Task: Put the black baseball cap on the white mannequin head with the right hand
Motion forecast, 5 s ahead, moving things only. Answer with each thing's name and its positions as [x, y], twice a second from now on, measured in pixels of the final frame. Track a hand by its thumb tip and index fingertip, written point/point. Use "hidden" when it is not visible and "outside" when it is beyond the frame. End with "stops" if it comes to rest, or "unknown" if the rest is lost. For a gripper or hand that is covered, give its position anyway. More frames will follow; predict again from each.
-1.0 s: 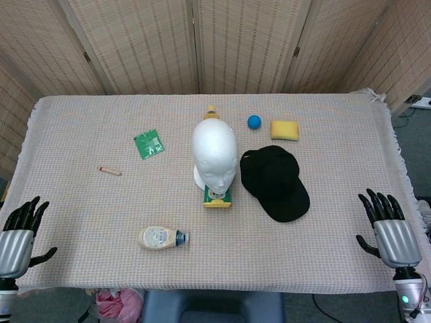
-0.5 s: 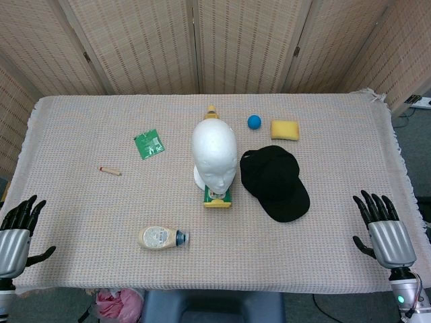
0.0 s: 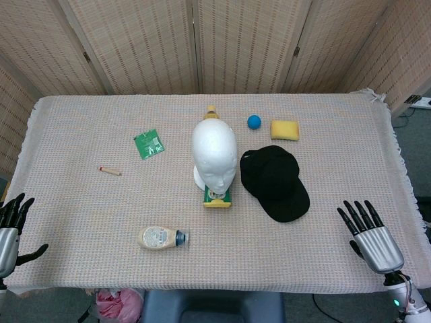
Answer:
black baseball cap: [274, 182] [274, 182] [274, 182] [274, 182] [274, 182] [273, 180] [271, 174] [282, 164] [297, 145] [292, 118] [262, 93]
left robot hand: [48, 245]/[34, 199] [44, 244]/[29, 198] [44, 245]/[28, 198] [44, 246]/[28, 199] [42, 247]/[26, 200] [40, 247]/[23, 200] [35, 246]/[16, 199] [34, 246]/[14, 200] [33, 247]/[13, 201] [32, 247]/[11, 200] [27, 244]/[4, 197]
right robot hand: [350, 242]/[337, 209] [325, 238]/[313, 214] [313, 229]/[305, 208] [305, 222]/[300, 203] [300, 219]/[297, 201] [297, 213]/[297, 198] [296, 203]/[298, 192] [311, 185]/[313, 175] [326, 165]/[328, 156] [324, 140]/[328, 131] [292, 112]/[295, 102]

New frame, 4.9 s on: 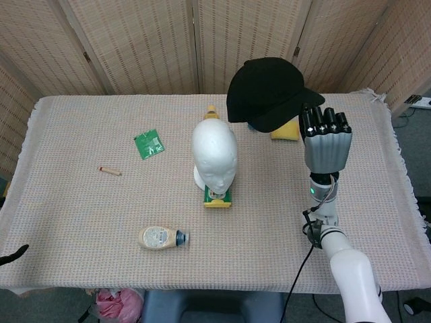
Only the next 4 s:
black baseball cap: [271, 94] [230, 89] [213, 108] [207, 139] [217, 144] [220, 151] [219, 157] stops
left robot hand: [28, 245]/[5, 198] [20, 240]/[0, 195] [21, 240]/[0, 195] [24, 244]/[1, 197] [26, 245]/[5, 197] [26, 244]/[5, 196] [26, 244]/[5, 196] [28, 244]/[9, 195] [35, 245]/[19, 197]
right robot hand: [301, 115]/[304, 105] [256, 100]/[258, 90] [241, 120]/[242, 110] [242, 162]/[240, 152] [255, 166]/[255, 156] [249, 177]/[246, 168] [257, 183]/[253, 161] [267, 194]/[265, 166] [338, 220]/[341, 183]

